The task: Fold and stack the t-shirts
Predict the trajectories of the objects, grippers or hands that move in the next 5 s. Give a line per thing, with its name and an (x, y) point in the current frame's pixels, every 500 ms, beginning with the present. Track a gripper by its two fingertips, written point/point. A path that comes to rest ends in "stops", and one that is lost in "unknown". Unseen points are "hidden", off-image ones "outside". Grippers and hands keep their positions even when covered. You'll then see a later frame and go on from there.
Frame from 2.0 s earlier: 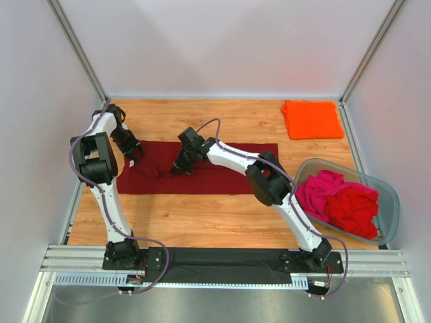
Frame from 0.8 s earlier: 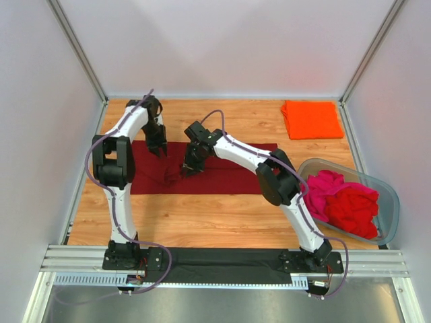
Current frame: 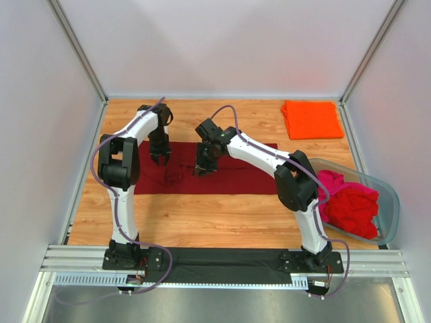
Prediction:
robot's left gripper: (160, 166)/(166, 165) (163, 167)/(168, 167) (163, 168)/(166, 167) (162, 169)/(162, 169) (154, 170)/(154, 170) (140, 188)/(141, 188) (144, 183)/(147, 182) (143, 184)/(146, 183) (141, 187)/(144, 186) (137, 191)/(140, 190) (135, 173)/(138, 172)
robot's right gripper: (194, 175)/(198, 176) (196, 175)/(200, 176) (197, 173)/(201, 174) (197, 172)/(201, 173) (196, 172)/(199, 172) (191, 174)/(196, 175) (178, 177)/(187, 178) (179, 180)/(186, 181) (180, 179)/(181, 179) (187, 178)/(187, 178) (191, 181)/(195, 182)

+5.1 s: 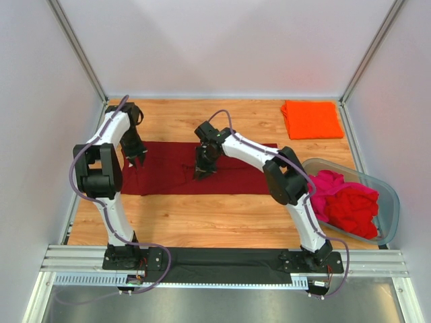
dark red t-shirt: (200, 168) (201, 160) (203, 151) (205, 153) (200, 161) (200, 158) (200, 156) (200, 156) (200, 156) (199, 157) (197, 159)
robot's left gripper: (138, 168)/(141, 167) (149, 160)/(152, 159) (157, 134)/(162, 130) (163, 125)/(167, 120) (154, 130)/(160, 126) (162, 148)/(168, 144) (162, 137)/(167, 133) (210, 171)/(217, 169) (239, 212)/(241, 211) (209, 233)/(212, 232) (216, 220)/(224, 217)
robot's right gripper: (196, 178)/(199, 178) (248, 154)/(250, 155) (264, 159)/(266, 160) (271, 171)/(272, 171) (268, 186)/(269, 187) (263, 178)/(267, 178) (262, 175)/(267, 175) (273, 174)/(277, 175) (276, 179)/(280, 179) (275, 183)/(278, 183) (272, 183)/(275, 183)

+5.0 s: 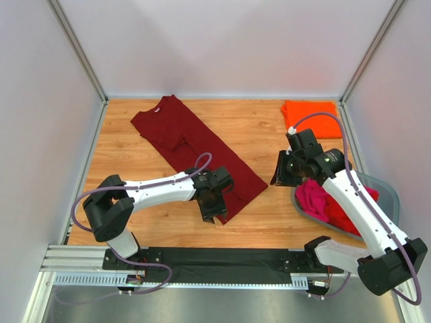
dark red t-shirt: (197, 159) (197, 159) (194, 163) (192, 168) (191, 170) stops
robot's left gripper: (215, 222)/(224, 219) (217, 223)/(225, 219) (211, 230)/(211, 230) (182, 237)/(188, 234) (196, 232)/(202, 230) (191, 242)/(196, 240) (188, 240)/(197, 237) (179, 251)/(190, 246) (187, 251)/(196, 245) (196, 250)/(196, 250) (197, 246)/(197, 246)
robot's right gripper: (272, 183)/(275, 183) (273, 185)/(276, 186) (272, 188)/(276, 189) (244, 206)/(254, 206) (243, 213)/(252, 211) (249, 216)/(249, 216) (250, 219)/(250, 219) (252, 224)/(252, 224) (249, 224)/(255, 224) (252, 224)/(252, 224) (250, 217)/(250, 217)

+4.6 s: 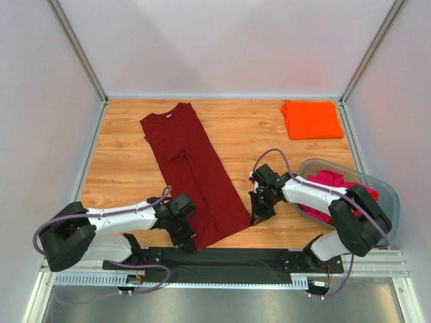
dark red t-shirt: (193, 175) (191, 172) (188, 163) (185, 155) (184, 151) (183, 150) (182, 148) (182, 147) (182, 147) (181, 147) (186, 151)
robot's left gripper: (195, 250)/(195, 250) (197, 245)/(197, 245) (188, 218)/(188, 218) (172, 180)/(172, 180) (168, 167)/(168, 167) (166, 165)/(166, 165) (159, 157)/(160, 156) (149, 162)/(155, 156) (159, 158)/(162, 155) (154, 154)/(157, 150) (153, 170)/(158, 165)
robot's right gripper: (252, 224)/(252, 224) (249, 214)/(249, 214) (231, 185)/(231, 185) (214, 151)/(214, 151) (212, 148)/(212, 148) (207, 137)/(207, 137) (203, 132)/(205, 133) (215, 149)/(222, 150) (219, 160)/(226, 161) (220, 165)/(226, 165) (222, 175)/(222, 175)

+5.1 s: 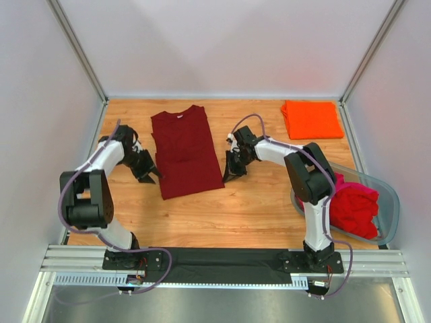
dark red t-shirt: (187, 153) (196, 164) (200, 169) stops
robot's left gripper: (155, 182)/(161, 177) (164, 210)/(170, 205) (164, 192)/(170, 187) (171, 202)/(176, 197) (166, 207)/(172, 203) (166, 210)/(171, 206) (166, 209)/(171, 205) (166, 209)/(171, 206) (166, 209)/(171, 206) (165, 210)/(170, 206) (161, 177)/(167, 173)
robot's right gripper: (223, 182)/(223, 182) (229, 207)/(232, 208) (212, 170)/(218, 169) (199, 150)/(204, 148) (197, 165)/(201, 162) (197, 167)/(201, 165) (196, 167)/(200, 164) (195, 167)/(198, 164) (199, 168)/(199, 168) (201, 164)/(203, 164) (225, 147)/(230, 147)

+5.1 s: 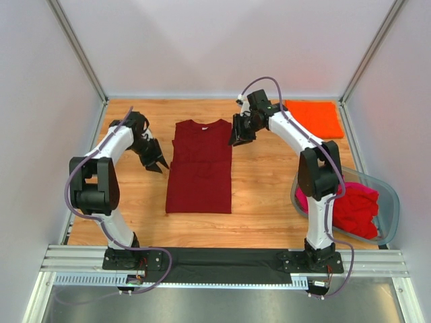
dark red t-shirt: (201, 168) (201, 167) (204, 165) (208, 161) (208, 161) (208, 162) (209, 163) (211, 166) stops
robot's left gripper: (163, 172)/(169, 169) (178, 169)/(183, 165) (178, 154)/(183, 150) (169, 188)/(176, 183) (170, 207)/(177, 202) (171, 209)/(177, 204) (175, 207)/(175, 207) (174, 210)/(180, 206) (177, 216)/(182, 211) stops
robot's right gripper: (229, 145)/(233, 145) (224, 163)/(225, 163) (232, 161)/(234, 162) (236, 183)/(246, 186) (234, 201)/(243, 203) (234, 202)/(239, 204) (238, 205)/(238, 205) (240, 210)/(240, 210) (239, 212)/(239, 212) stops

